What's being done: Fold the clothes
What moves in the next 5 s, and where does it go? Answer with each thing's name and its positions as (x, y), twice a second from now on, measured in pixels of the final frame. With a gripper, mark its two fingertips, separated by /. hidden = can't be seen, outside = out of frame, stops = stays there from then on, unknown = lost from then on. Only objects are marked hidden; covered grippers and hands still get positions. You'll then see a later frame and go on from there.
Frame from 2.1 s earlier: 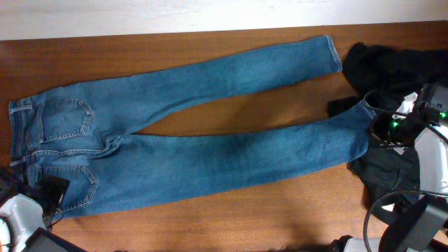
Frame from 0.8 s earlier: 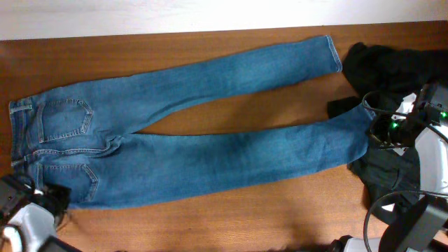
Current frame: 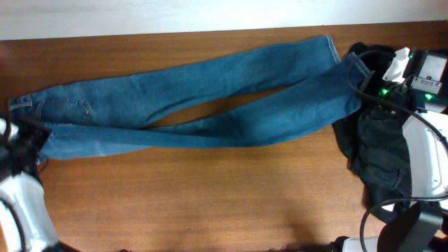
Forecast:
blue jeans: (183, 106) (177, 101) (174, 100) (173, 101) (172, 101) (172, 98) (172, 94) (172, 90) (172, 85) stops
robot's left gripper: (38, 121)/(38, 121) (43, 92)/(43, 92) (52, 98)/(52, 98) (56, 102)/(56, 102) (56, 101)/(56, 101) (53, 97)/(53, 97) (42, 77)/(42, 77) (41, 78)/(41, 78) (19, 73)/(19, 73) (17, 75)/(17, 75) (23, 78)/(23, 78)
robot's right gripper: (359, 85)/(360, 85) (348, 63)/(348, 63) (325, 84)/(343, 94) (307, 98)/(326, 86) (309, 101)/(318, 92) (324, 65)/(324, 65) (327, 56)/(327, 56) (327, 55)/(327, 55) (328, 55)/(328, 55) (327, 54)/(327, 54) (327, 59)/(327, 59)

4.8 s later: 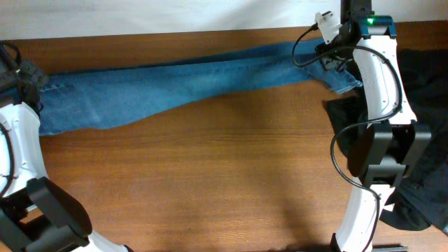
blue jeans: (171, 85) (172, 84) (172, 84) (172, 84) (172, 91) (174, 99) (174, 99) (175, 99) (178, 101) (181, 103) (183, 104)
robot's left gripper: (23, 78)/(23, 78) (28, 76)/(42, 63) (51, 99)/(74, 78) (83, 109)/(106, 89) (76, 115)/(101, 96) (37, 132)/(59, 108) (47, 126)/(69, 104) stops
robot's right gripper: (327, 58)/(327, 58) (319, 35)/(351, 27) (314, 57)/(344, 53) (295, 62)/(318, 58) (301, 108)/(311, 109) (300, 128)/(313, 128) (328, 90)/(350, 90) (328, 105)/(348, 108) (332, 109)/(337, 110) (356, 106)/(358, 106) (364, 100)/(367, 101)

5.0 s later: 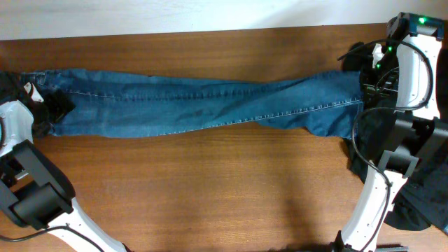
blue jeans: (183, 104) (183, 104) (182, 108) (179, 114) (176, 117) (176, 117) (176, 117) (176, 117) (176, 117) (176, 117) (185, 116)
robot's left gripper: (49, 124)/(71, 104) (39, 108)/(55, 96) (45, 116)/(60, 106) (32, 134)/(46, 122) (29, 136)/(43, 124) (29, 137)/(43, 124) stops
robot's right gripper: (364, 100)/(367, 101) (364, 100)/(366, 100) (364, 100)/(366, 100) (356, 98)/(360, 99) (356, 98)/(373, 102) (336, 122)/(356, 127) (337, 120)/(356, 125) (335, 106)/(352, 112) (332, 114)/(349, 120) (332, 115)/(350, 121) (341, 116)/(341, 116)

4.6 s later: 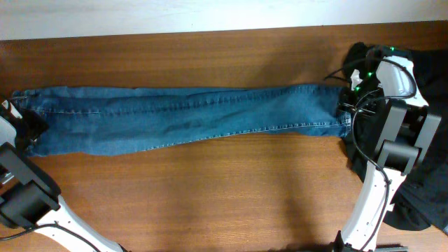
blue jeans: (176, 117) (187, 116) (198, 116) (199, 117) (170, 120) (161, 120) stops
robot's left gripper: (29, 138)/(43, 125) (29, 142)/(43, 129) (42, 139)/(57, 127) (53, 134)/(68, 123) stops
robot's right gripper: (336, 117)/(346, 120) (343, 109)/(344, 109) (368, 105)/(369, 105) (364, 86)/(364, 86) (256, 89)/(257, 89) (223, 115)/(224, 115) (229, 111)/(243, 103) (228, 129)/(245, 113) (229, 140)/(240, 120) (230, 121)/(230, 120) (213, 131)/(217, 122)

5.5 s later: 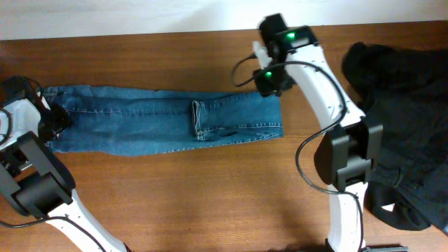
blue jeans: (160, 120) (160, 120) (160, 120) (160, 120) (160, 120) (160, 120) (160, 120) (164, 120) (175, 120) (186, 120) (188, 122)
robot's left gripper: (53, 133)/(69, 122) (53, 133)/(69, 122) (53, 133)/(69, 122) (53, 133)/(69, 122) (53, 133)/(69, 122) (53, 133)/(71, 121) (53, 133)/(71, 121) (53, 133)/(71, 121) (70, 126)/(95, 110) (80, 121)/(88, 115) (79, 130)/(85, 127)
robot's right gripper: (262, 96)/(273, 92) (253, 129)/(265, 127) (240, 109)/(246, 107) (222, 131)/(228, 129) (225, 118)/(234, 115) (271, 112)/(287, 112) (266, 125)/(287, 125) (273, 124)/(273, 124) (299, 124)/(299, 124) (312, 128)/(312, 128) (312, 128)/(312, 128)

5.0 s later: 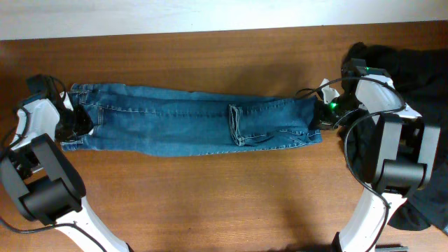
blue jeans: (188, 122) (188, 122) (188, 122) (188, 122) (188, 122) (190, 122) (197, 120) (202, 120) stops
robot's left gripper: (79, 130)/(85, 127) (62, 119)/(80, 108) stops
robot's right gripper: (312, 128)/(312, 128) (313, 128)/(313, 128) (313, 128)/(314, 128) (316, 92)/(331, 91) (226, 120)/(253, 106) (227, 127)/(249, 119) (244, 123)/(250, 121) (241, 90)/(247, 87) (243, 112)/(260, 104) (249, 127)/(268, 118) (246, 121)/(264, 113)

